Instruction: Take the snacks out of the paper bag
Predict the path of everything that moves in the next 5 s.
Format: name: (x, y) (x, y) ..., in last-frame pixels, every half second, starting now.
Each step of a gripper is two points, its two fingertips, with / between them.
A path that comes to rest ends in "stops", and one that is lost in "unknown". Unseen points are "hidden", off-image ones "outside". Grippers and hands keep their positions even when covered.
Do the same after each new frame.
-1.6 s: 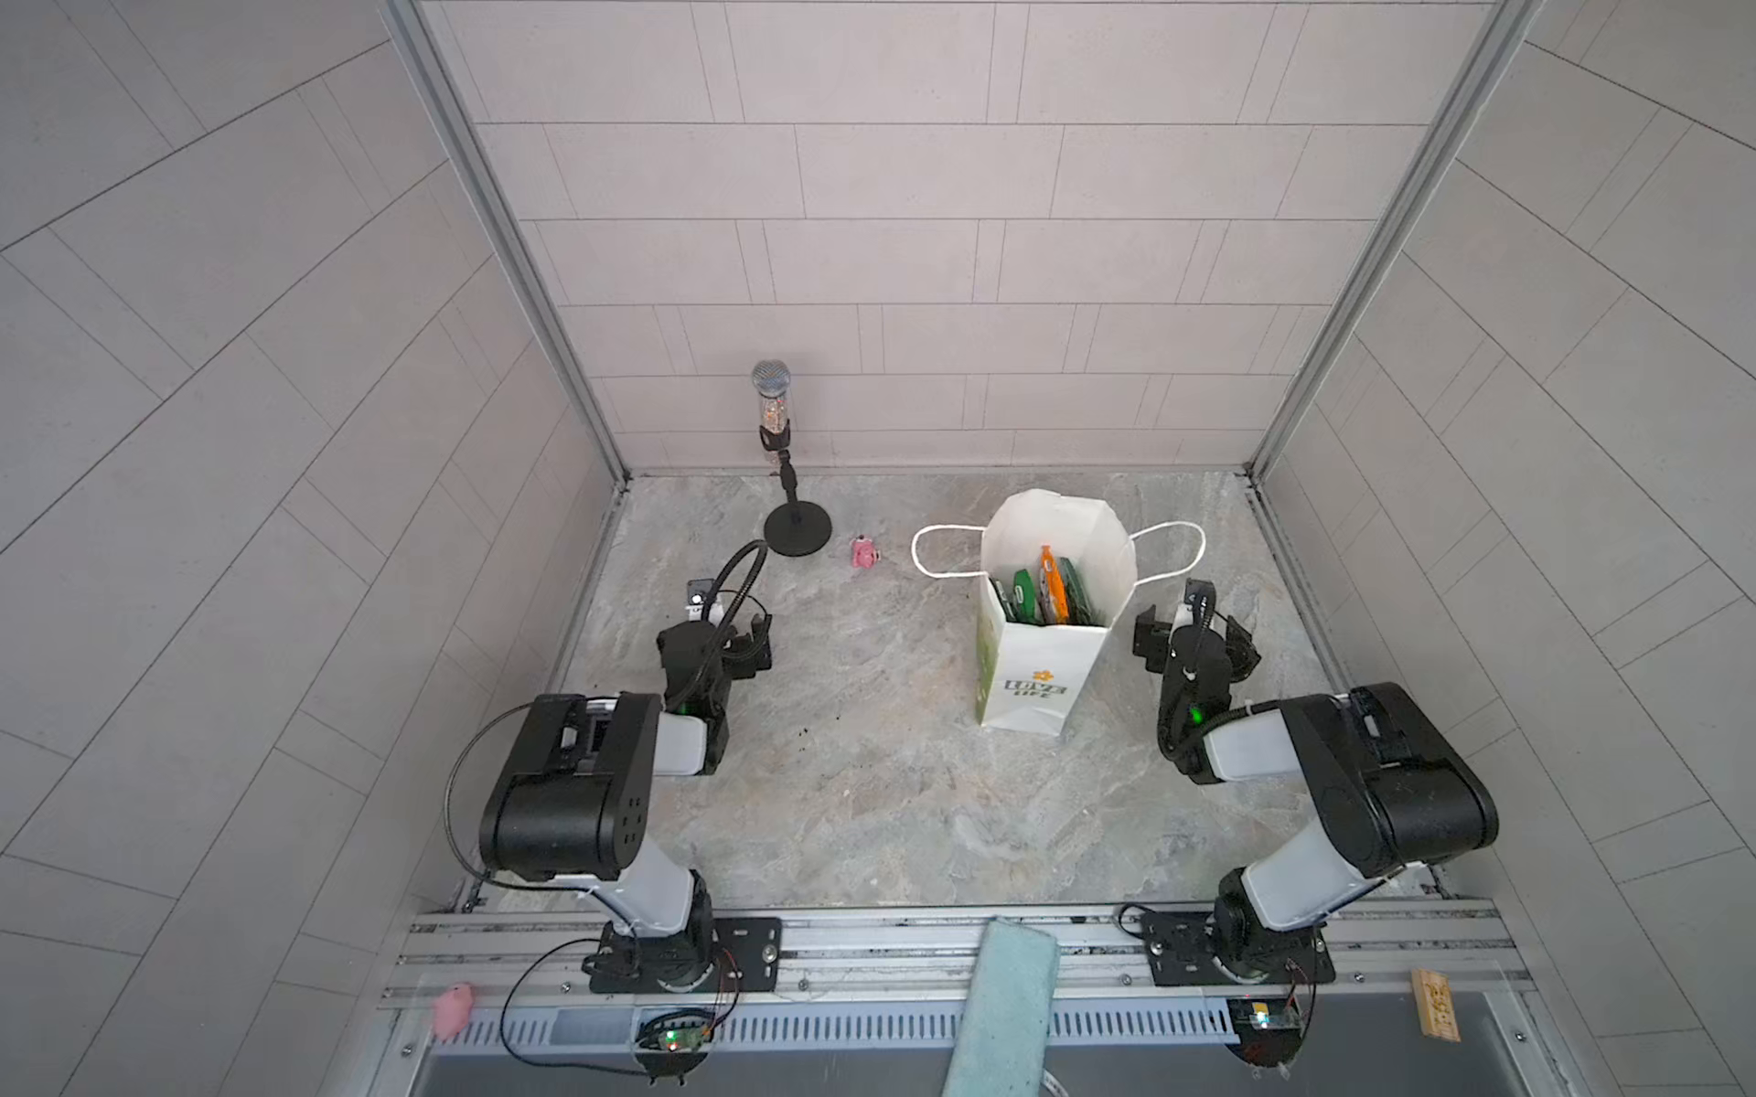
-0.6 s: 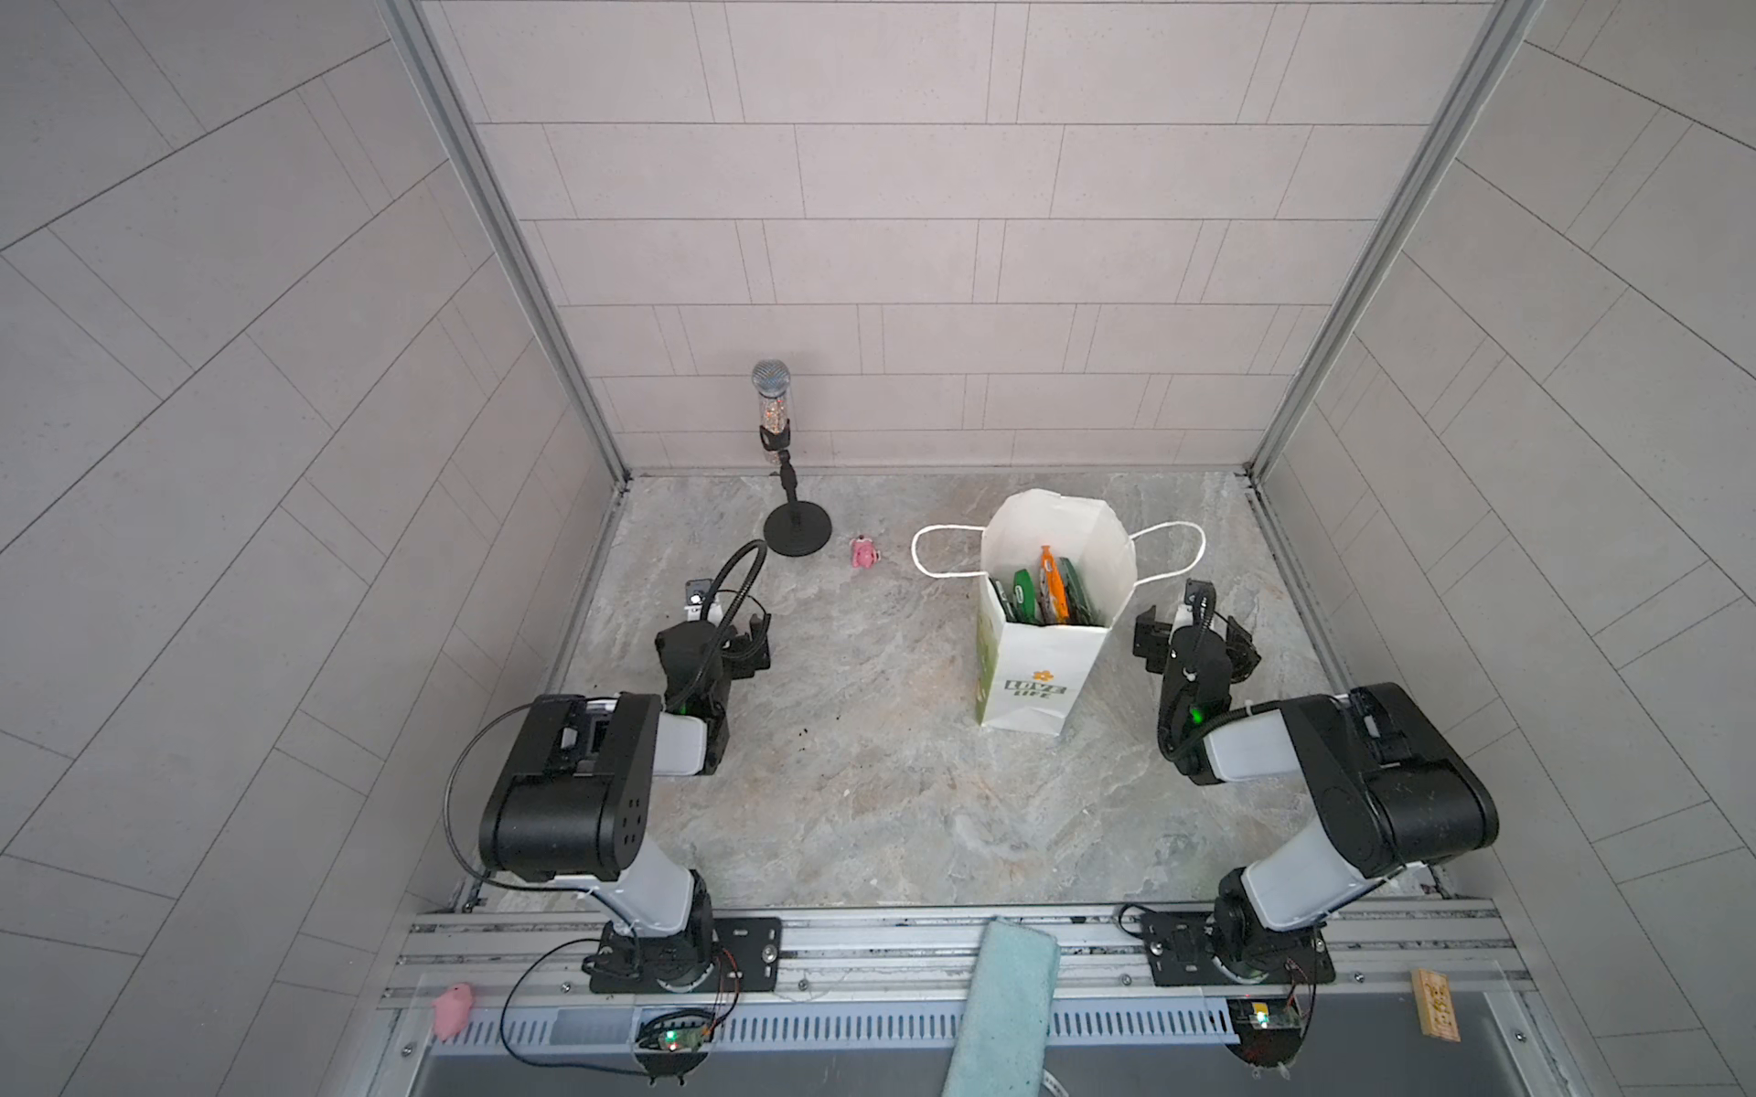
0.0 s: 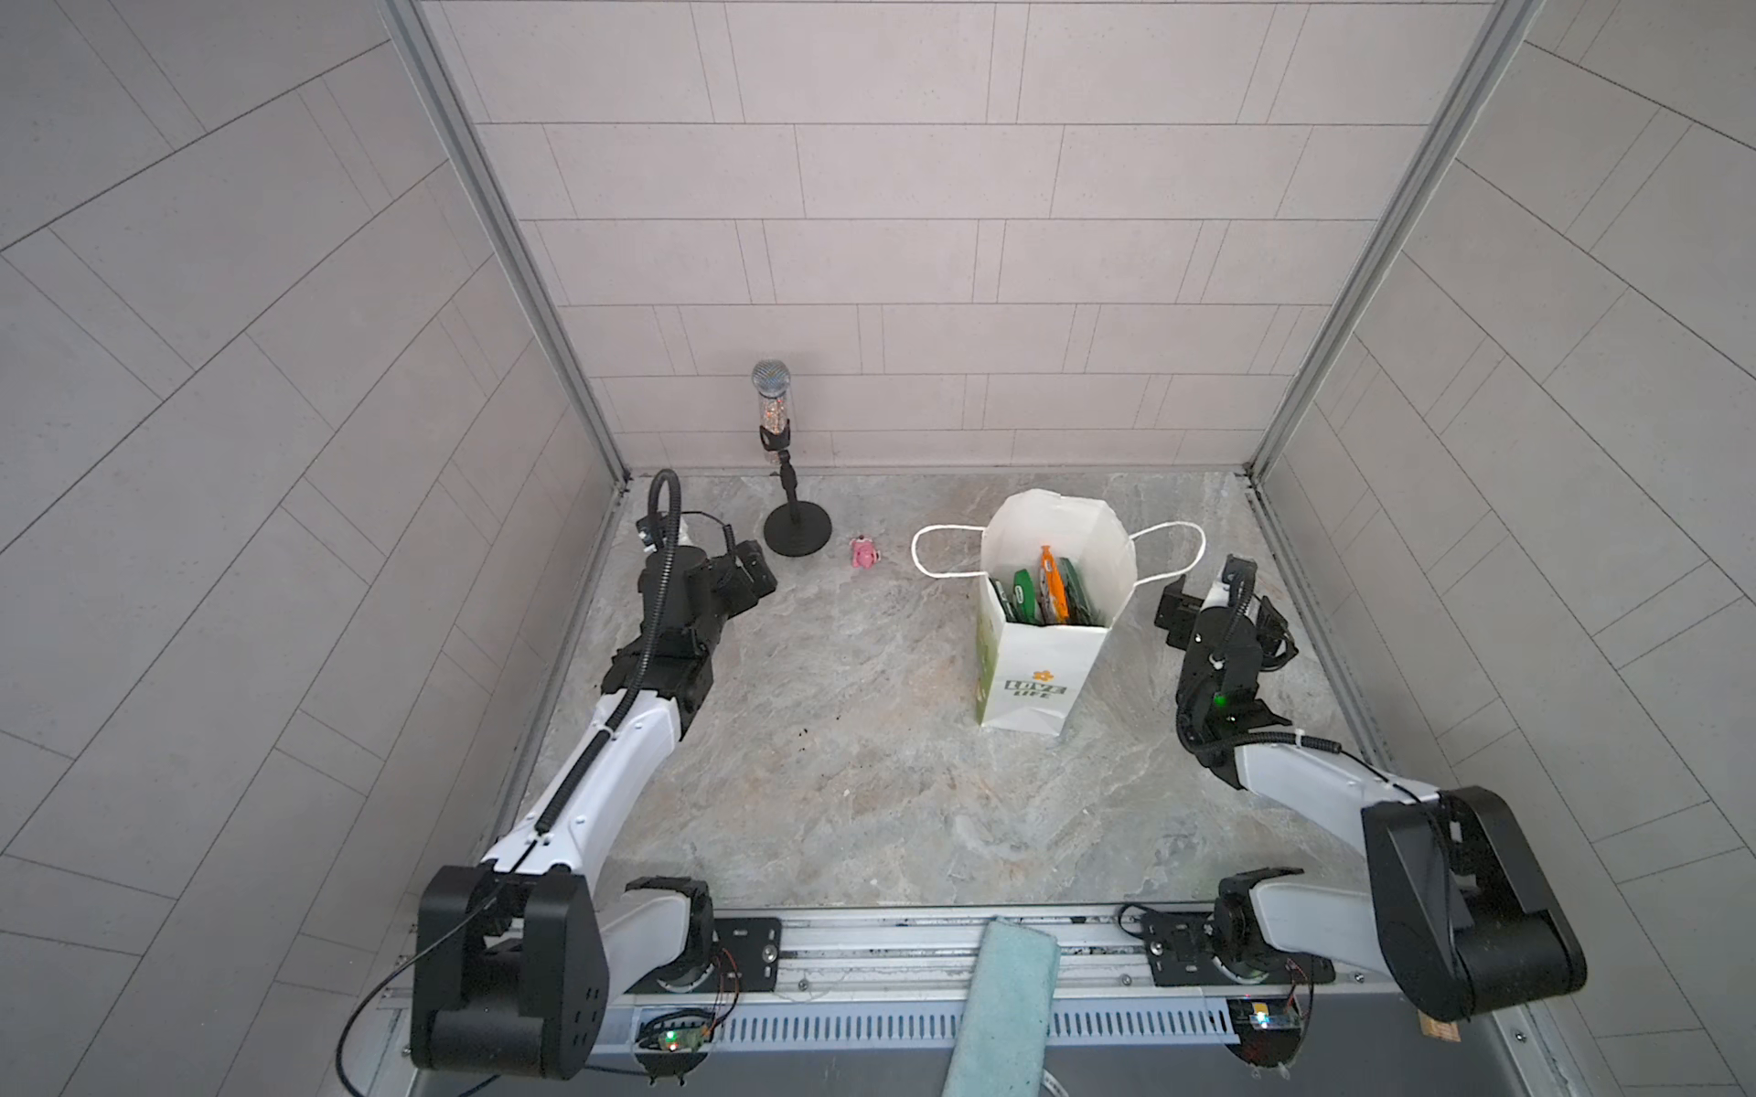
white paper bag: (1048, 614) (1048, 614) (1048, 614) (1048, 614) (1040, 614) (966, 617) (872, 624) (839, 638) (842, 655) (851, 667) (853, 678)
green and yellow candy packet: (1004, 606) (1004, 606) (1004, 606) (1004, 606) (999, 606) (922, 617) (840, 619) (810, 635) (816, 652) hidden hidden
green and yellow candy packet: (1026, 603) (1026, 603) (1026, 603) (1026, 603) (1018, 603) (947, 609) (864, 614) (830, 632) (831, 651) hidden hidden
orange candy packet: (1051, 592) (1051, 592) (1051, 592) (1051, 592) (1048, 590) (977, 595) (895, 604) (859, 620) (859, 638) (877, 656) (889, 667)
dark green snack packet: (1073, 595) (1073, 595) (1073, 595) (1073, 595) (1067, 595) (996, 598) (914, 604) hidden hidden hidden hidden
left gripper: (746, 543)/(763, 557) (811, 535)/(819, 552) (876, 527)/(874, 548) (941, 518)/(930, 543) (947, 507)/(944, 516) (927, 499)/(925, 507) (868, 503)/(865, 511) (858, 524)/(855, 532) (879, 551)/(877, 559) (905, 570)/(903, 579) (924, 589)/(921, 597)
right gripper: (1174, 581)/(1268, 601) (1151, 602)/(1214, 626) (1129, 623)/(1160, 652) (1106, 644)/(1106, 677) (1089, 653)/(1087, 688) (1004, 664)/(1013, 702) (907, 671)/(917, 711) (905, 669)/(915, 709) (956, 660)/(971, 703) (978, 675)/(994, 717) (924, 716)/(959, 755)

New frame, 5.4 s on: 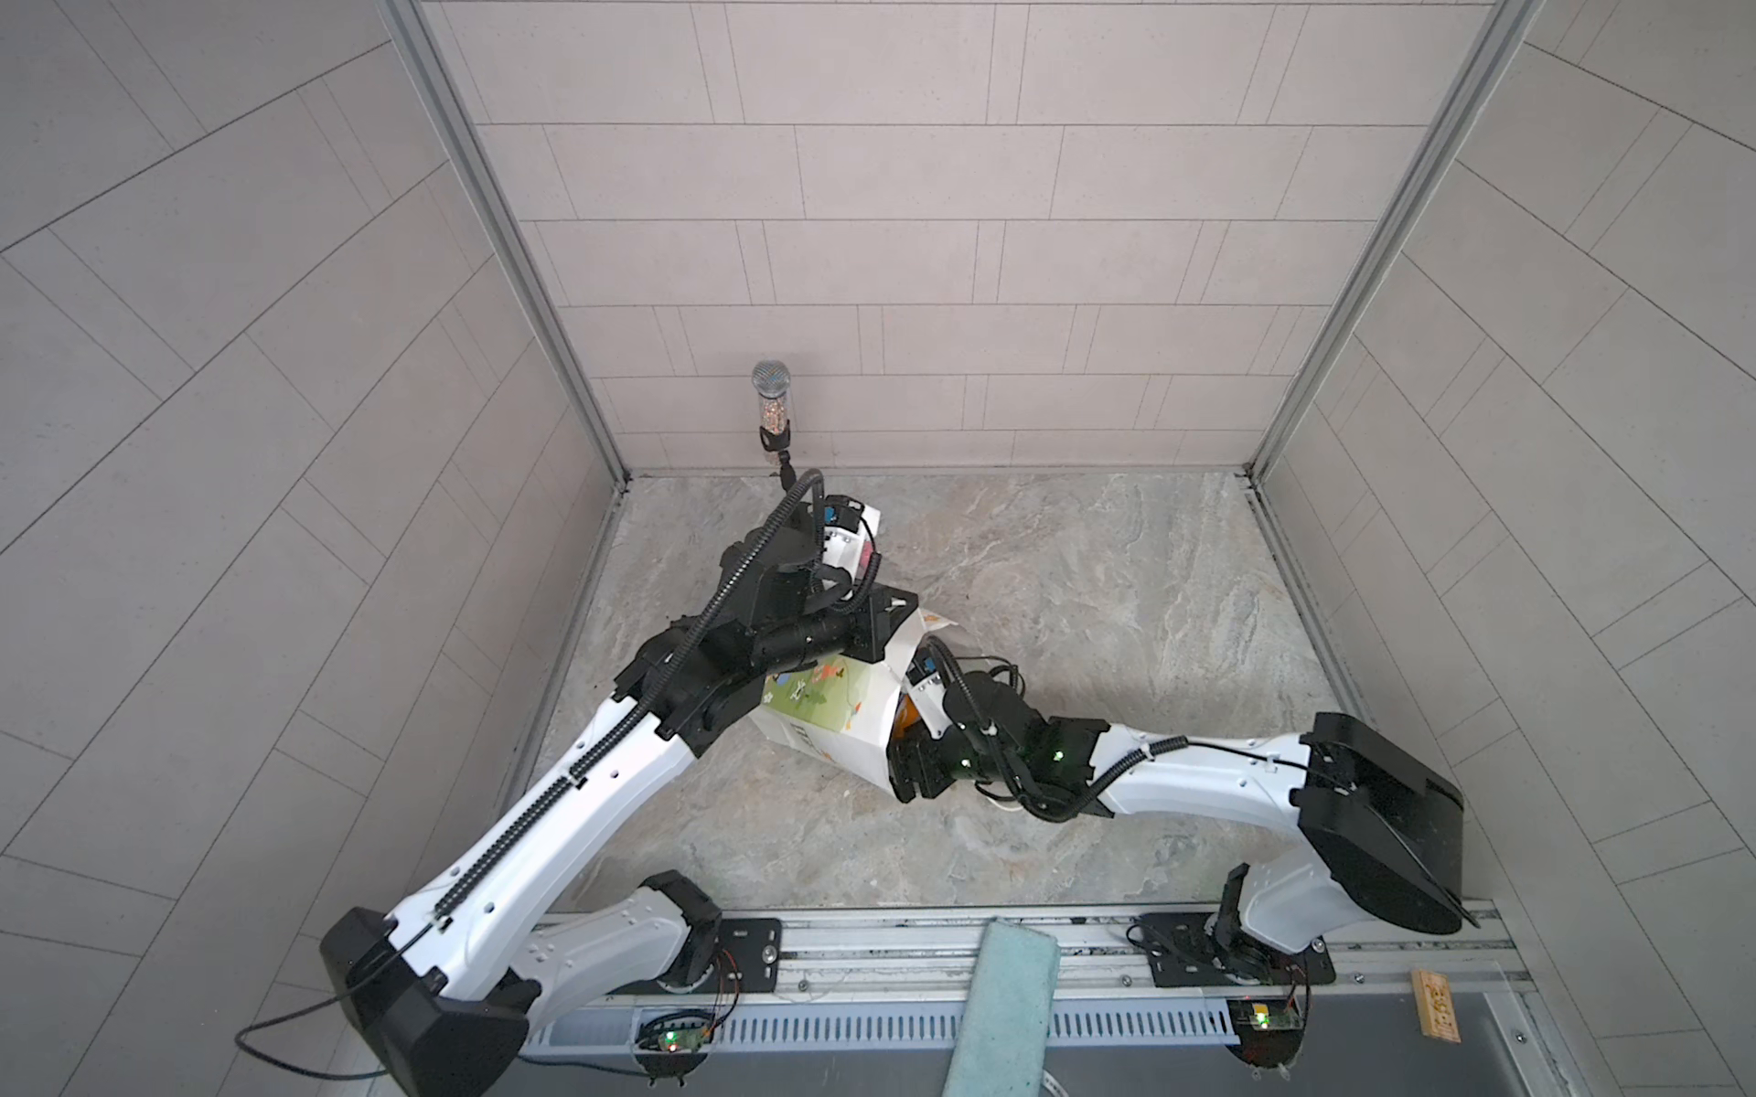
green and yellow candy packet: hidden (864, 697) (861, 691) (861, 691) (861, 691) (861, 691) (864, 692) (880, 691) (917, 678) (986, 668) (1083, 605)
left gripper: (919, 595)/(916, 603) (903, 609)/(900, 617) (897, 606)/(895, 614) (897, 606)/(895, 614) (897, 606)/(895, 614) (893, 605)/(890, 613) (875, 599)/(872, 607) (856, 595)/(853, 603) stops
right gripper: (889, 751)/(903, 798) (875, 738)/(900, 773) (878, 697)/(895, 730) (878, 688)/(880, 721) (874, 687)/(874, 716) (873, 692)/(873, 708) (877, 690)/(877, 698) (891, 673)/(891, 681) (930, 651)/(930, 660) (981, 633)/(983, 641) (1079, 573)/(1079, 581)

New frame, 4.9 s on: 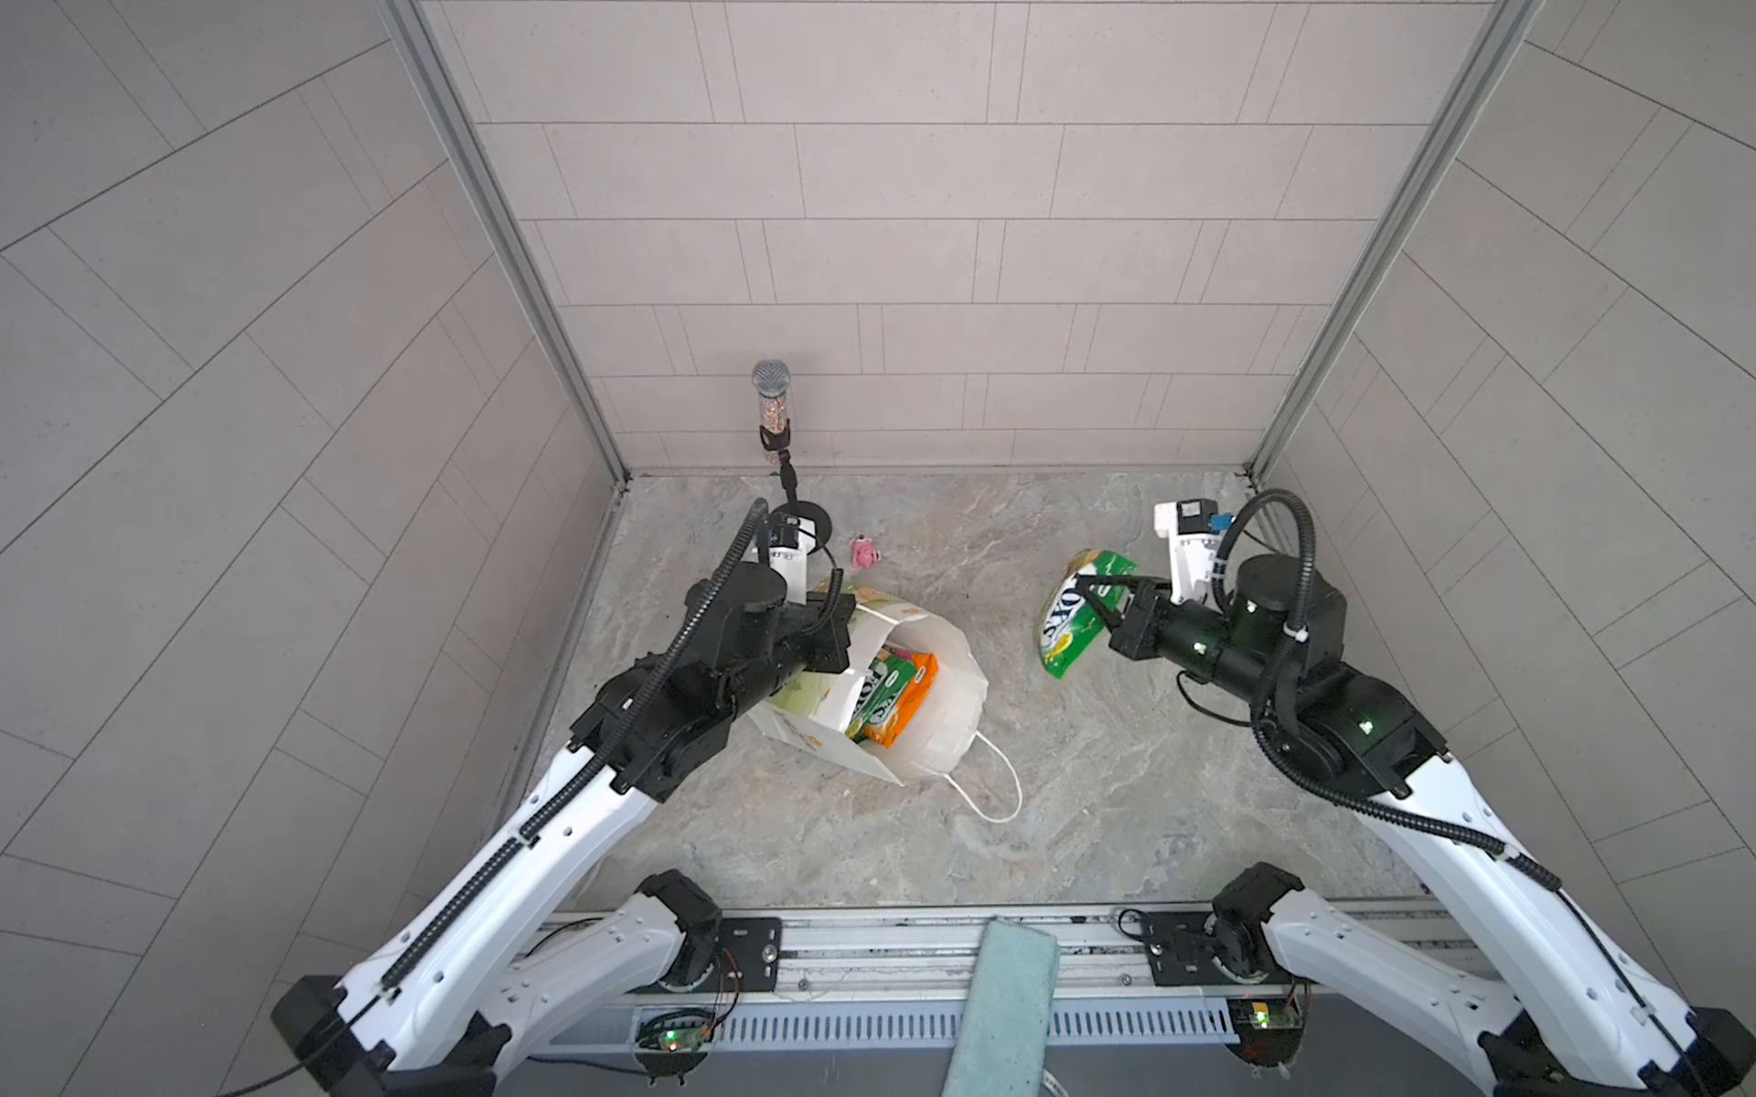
green and yellow candy packet: (1081, 612) (1089, 587) (1032, 548) (1038, 562) (1044, 572) (1052, 577) stops
right gripper: (1076, 579)/(1076, 587) (1089, 557)/(1089, 565) (1037, 524)/(1037, 532) (1059, 539)/(1059, 548) (1072, 550)/(1075, 561) (1082, 547)/(1088, 568) (1102, 556)/(1107, 581) (1049, 633)/(1083, 668) (948, 705)/(997, 744) (886, 735)/(930, 768) (878, 710)/(905, 743)

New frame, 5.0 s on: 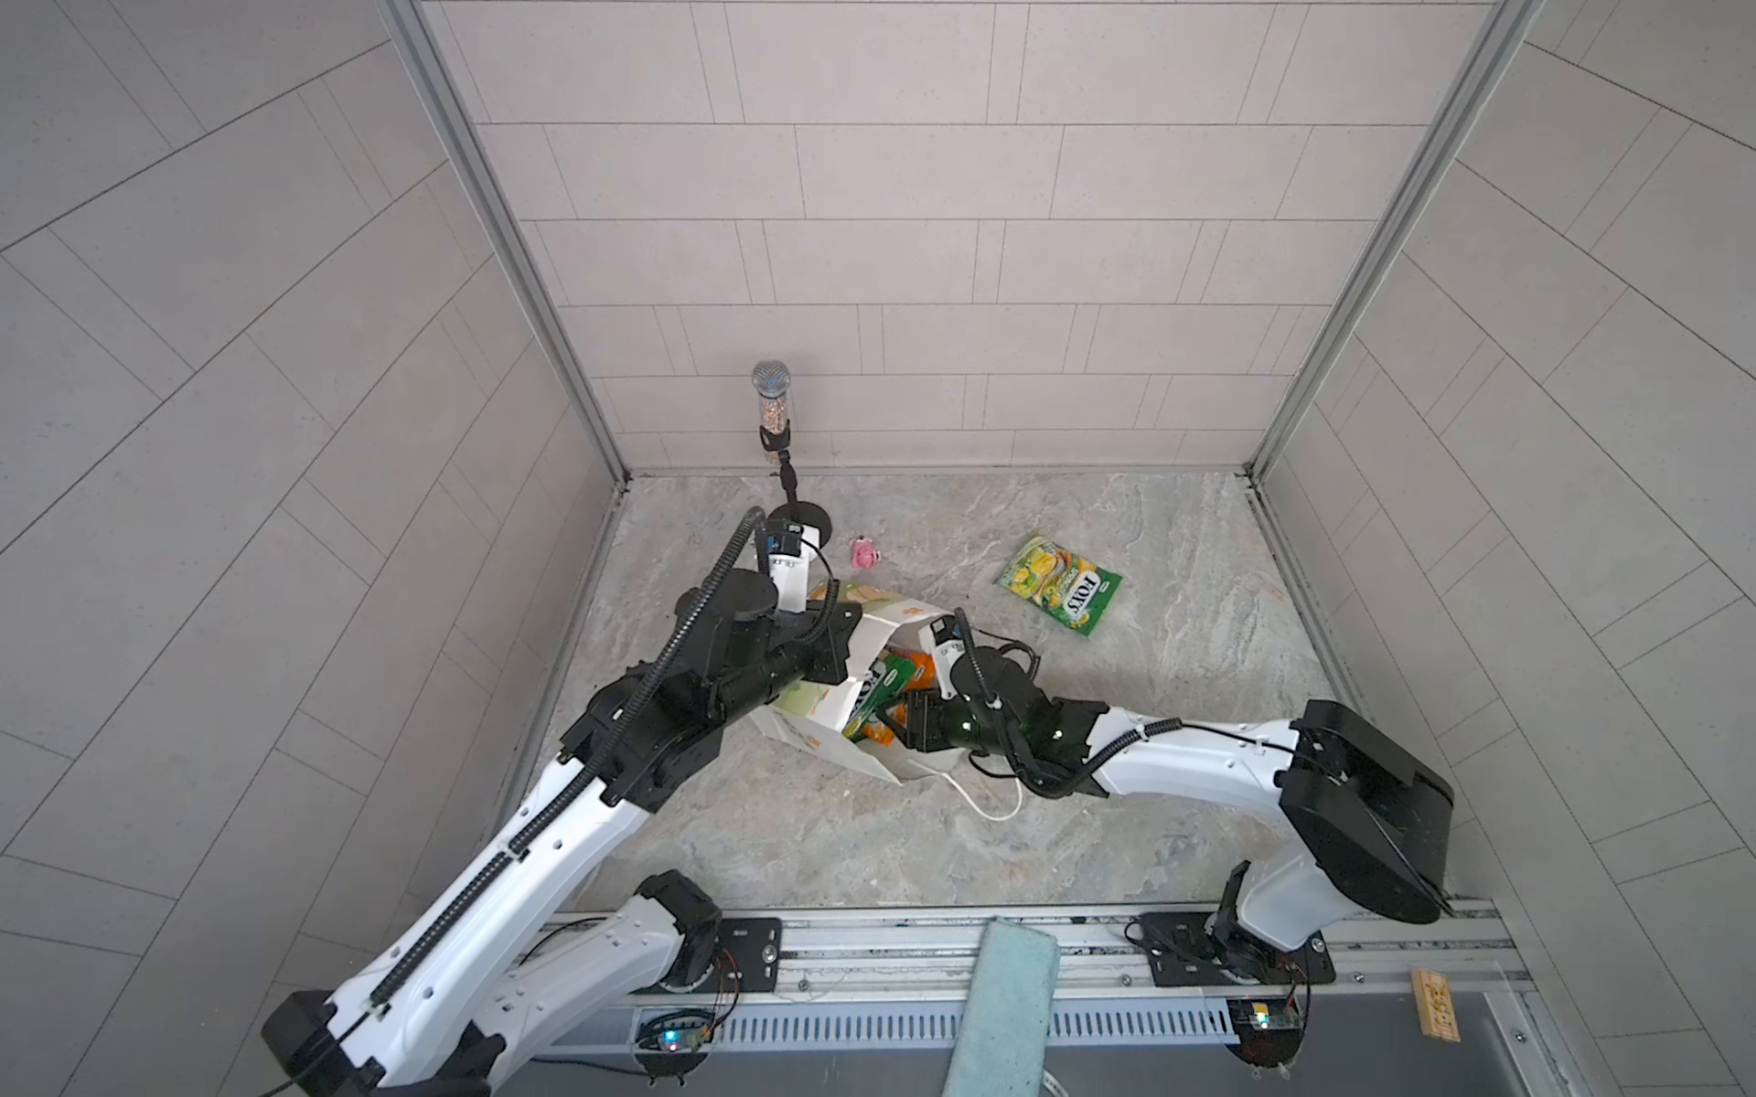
green and yellow candy packet: (867, 688) (865, 688) (864, 688) (864, 688) (864, 691) (892, 688) (917, 688) (942, 691) (1000, 669) (1102, 631) (1145, 620)
right gripper: (878, 710)/(905, 743) (876, 696)/(893, 731) (870, 684)/(882, 720) (868, 685)/(874, 712) (873, 694)/(873, 702) (903, 683)/(903, 691) (934, 680)/(934, 689) (946, 678)/(948, 686) (1003, 657)/(1006, 665) (1107, 618)/(1108, 626) (1155, 607)/(1155, 615)

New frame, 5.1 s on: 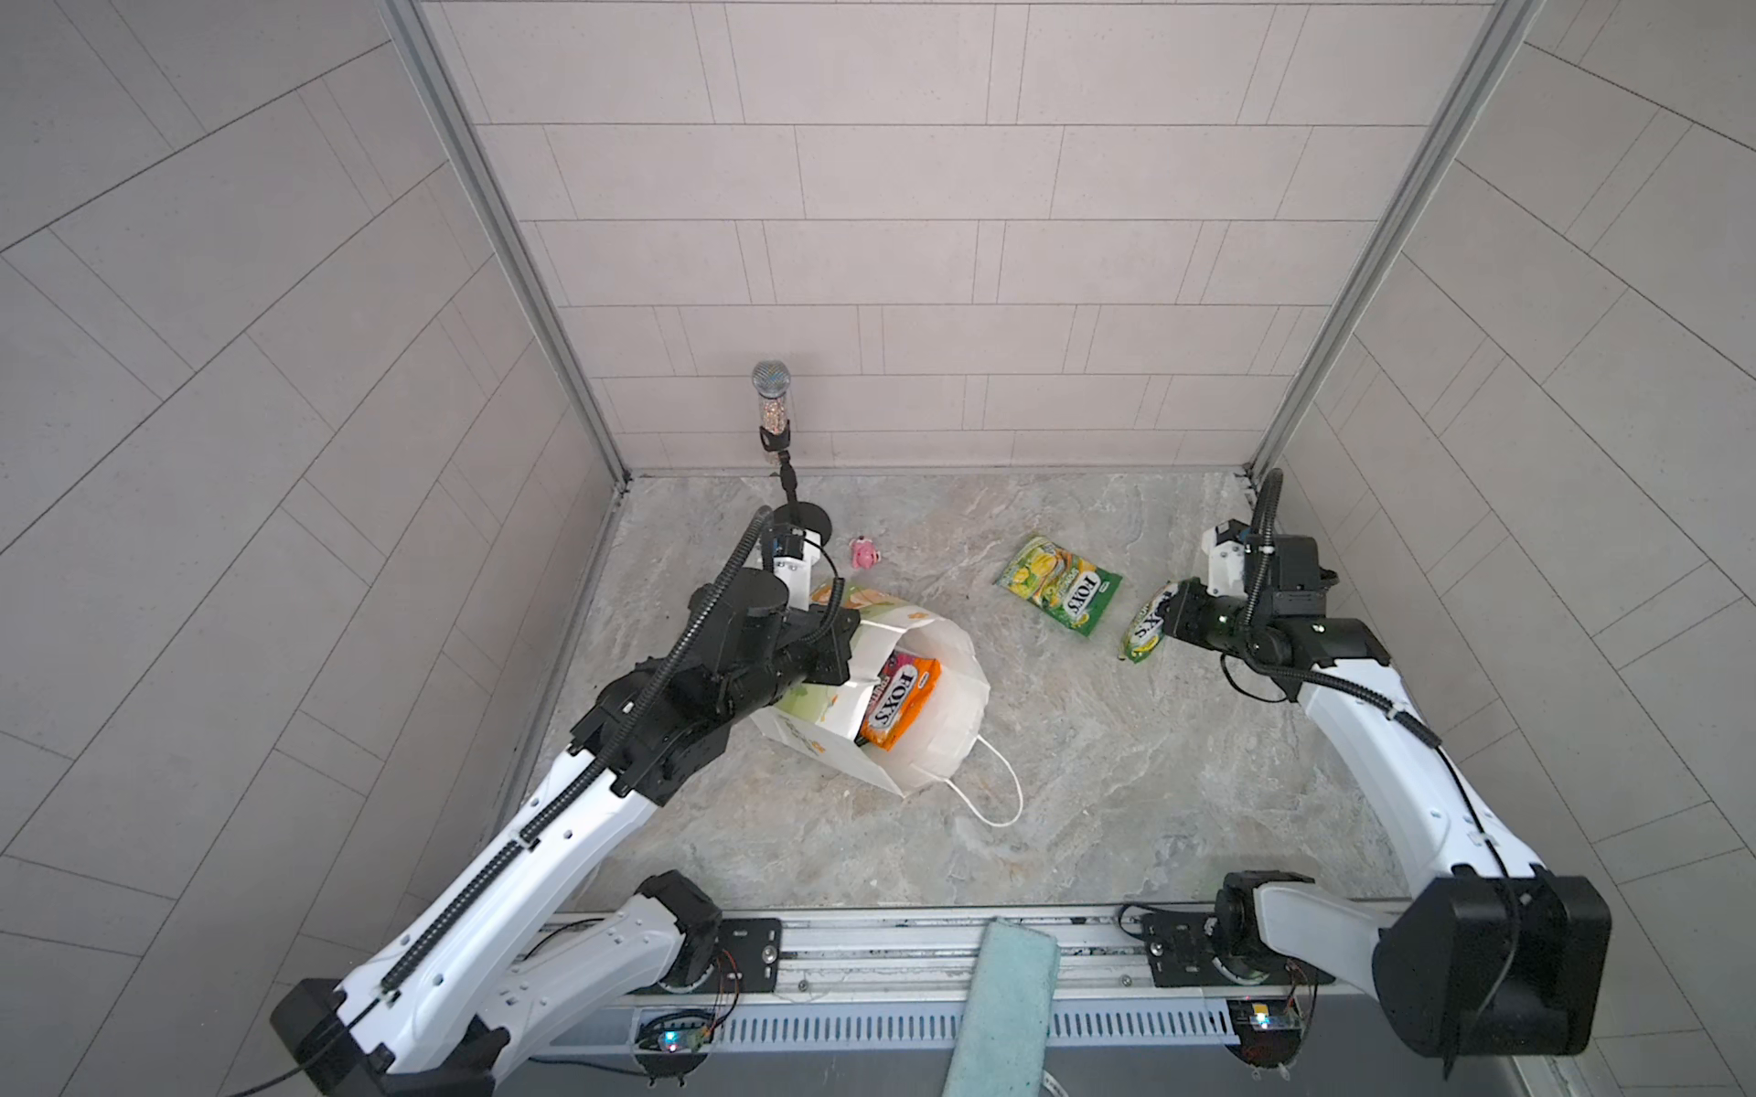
right gripper: (1161, 606)/(1161, 614) (1141, 580)/(1141, 588) (1141, 568)/(1141, 576) (1157, 575)/(1159, 584) (1176, 587)/(1182, 598) (1193, 587)/(1205, 609) (1144, 625)/(1170, 658) (1013, 696)/(1057, 740) (914, 732)/(961, 768) (892, 727)/(927, 760) (892, 710)/(914, 743)

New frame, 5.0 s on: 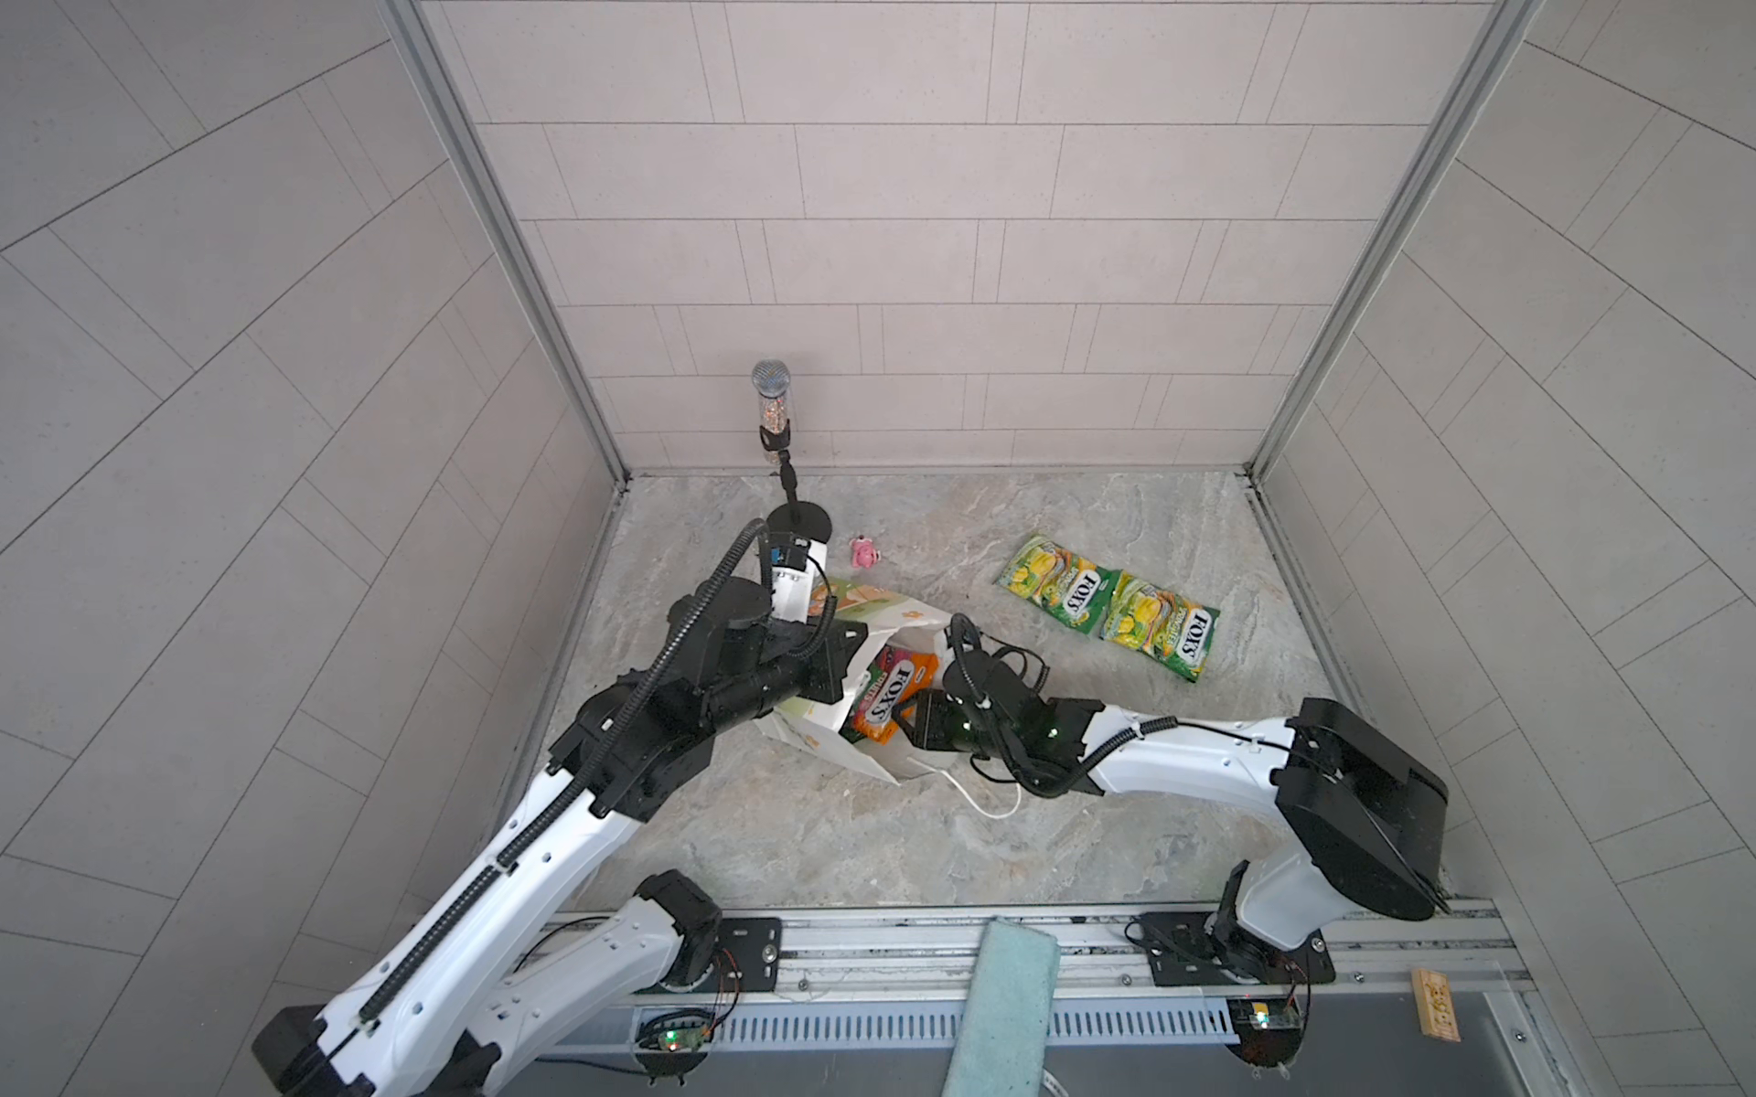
orange candy packet: (886, 691) (883, 688) (881, 686) (892, 687) (919, 680) (955, 686) (1067, 636) (1072, 644) (1016, 614) (1019, 631) (1023, 653)
right gripper: (892, 710)/(914, 743) (889, 699)/(905, 730) (895, 699)/(897, 708) (905, 694)/(905, 702) (916, 680)/(919, 688) (955, 677)/(958, 686) (1062, 625)/(1064, 634) (1060, 631)/(1063, 640) (1004, 615)/(1006, 623) (1029, 635)/(1033, 644) (1054, 664)/(1059, 677)

